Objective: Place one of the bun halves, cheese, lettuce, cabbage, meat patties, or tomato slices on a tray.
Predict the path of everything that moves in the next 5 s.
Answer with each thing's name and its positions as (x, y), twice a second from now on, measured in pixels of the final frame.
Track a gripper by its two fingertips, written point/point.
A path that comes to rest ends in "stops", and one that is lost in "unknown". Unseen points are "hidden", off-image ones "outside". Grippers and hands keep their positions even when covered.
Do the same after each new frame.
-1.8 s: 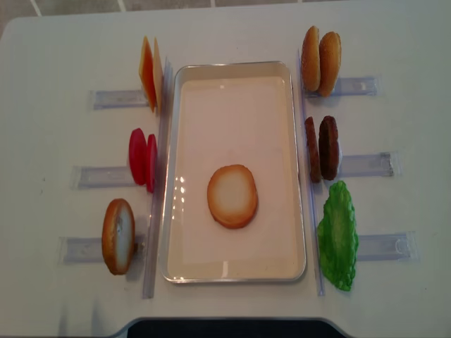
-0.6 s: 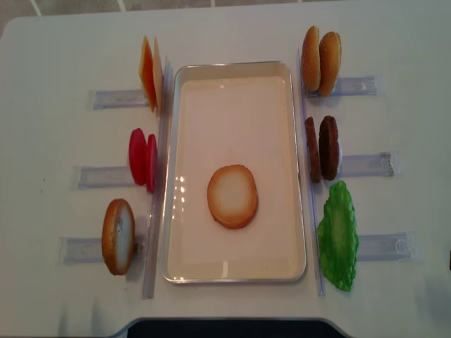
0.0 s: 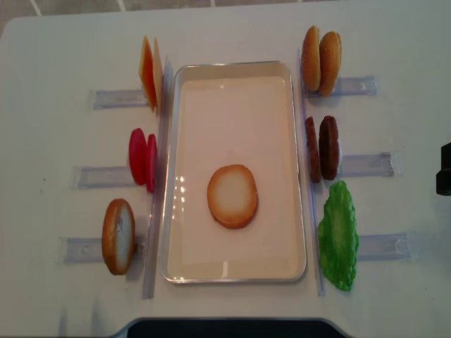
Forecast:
green lettuce leaf: (340, 230) (340, 230) (340, 230) (340, 230) (340, 230) (340, 230) (339, 230) (336, 223) (300, 211) (243, 210) (207, 213)
black robot gripper: (439, 184)/(450, 211) (391, 191)/(397, 219) (347, 197)/(353, 224) (322, 200)/(335, 223) (319, 204)/(337, 224) (319, 209)/(343, 226) (318, 206)/(340, 218) (318, 200)/(331, 207) (309, 196)/(314, 204) (255, 196)/(259, 203) (217, 199)/(221, 206)

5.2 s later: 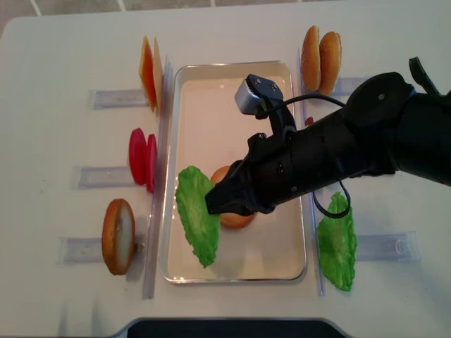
green lettuce leaf: (199, 215) (207, 196) (212, 189) (215, 189) (221, 191) (227, 190) (232, 194) stops
black robot gripper: (207, 201)/(211, 208) (214, 183)/(217, 188) (221, 176)/(225, 182) (224, 175)/(228, 182) (231, 176)/(235, 182) (238, 174)/(242, 181) (235, 173)/(259, 183) (268, 146)/(299, 160) (371, 133)/(393, 150) (432, 141)/(440, 171) (445, 148)/(450, 179)

